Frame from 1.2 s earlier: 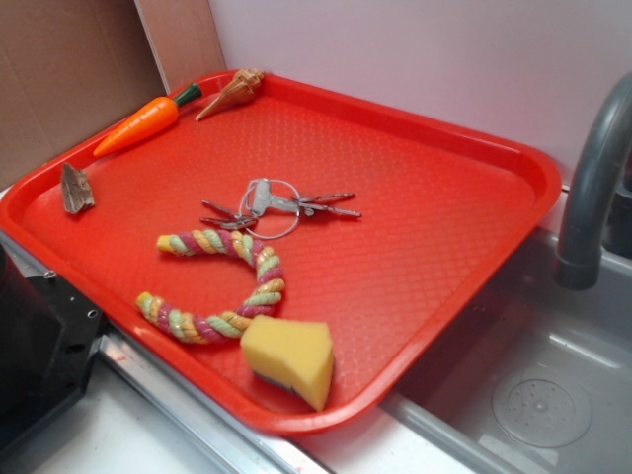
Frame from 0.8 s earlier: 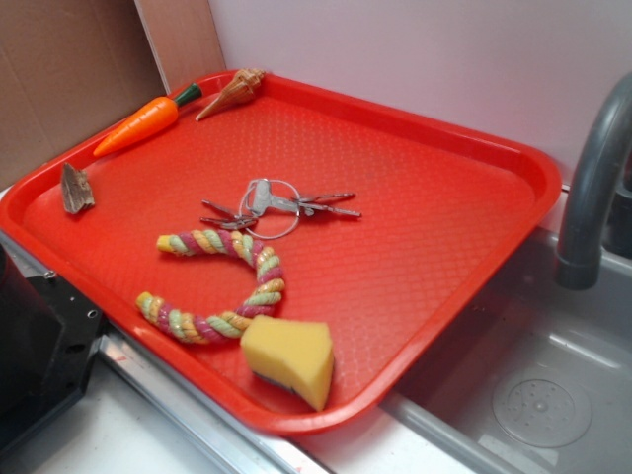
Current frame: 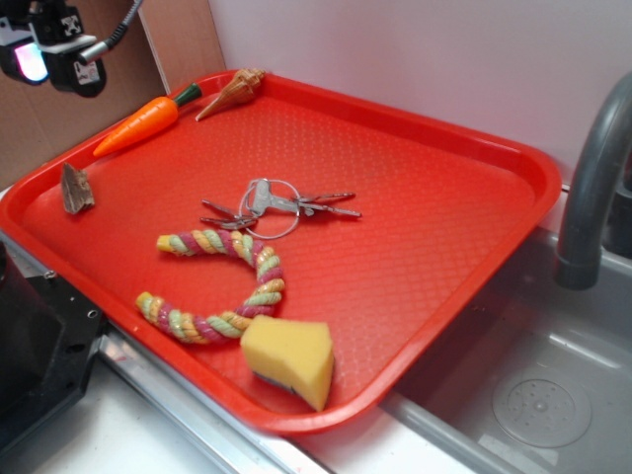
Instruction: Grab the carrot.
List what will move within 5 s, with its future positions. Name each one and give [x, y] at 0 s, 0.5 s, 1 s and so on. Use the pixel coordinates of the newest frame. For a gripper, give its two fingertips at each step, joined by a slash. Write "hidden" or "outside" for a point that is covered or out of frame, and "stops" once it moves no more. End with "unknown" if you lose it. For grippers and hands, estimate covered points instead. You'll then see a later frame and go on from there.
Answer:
orange toy carrot: [147, 120] [147, 120] [147, 120] [150, 119] [174, 108] [191, 99] [195, 98] [195, 98] [195, 98] [199, 99] [187, 106]
robot's right gripper: [48, 83]/[93, 92] [49, 84]/[94, 94] [110, 100]/[144, 122] [138, 111]/[161, 143] [138, 123]/[162, 154] [136, 130]/[166, 153] [155, 133]/[188, 134] [154, 134]/[188, 134] [158, 139]/[202, 142] [168, 136]/[191, 136] [143, 147]/[160, 149]

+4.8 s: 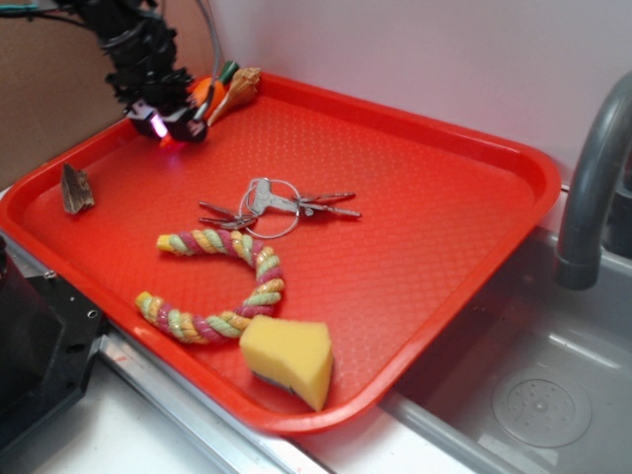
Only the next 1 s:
orange toy carrot: [202, 100] [163, 116] [156, 144]
robot's right gripper: [162, 144]/[183, 145] [111, 143]/[119, 152] [112, 157]/[113, 176]

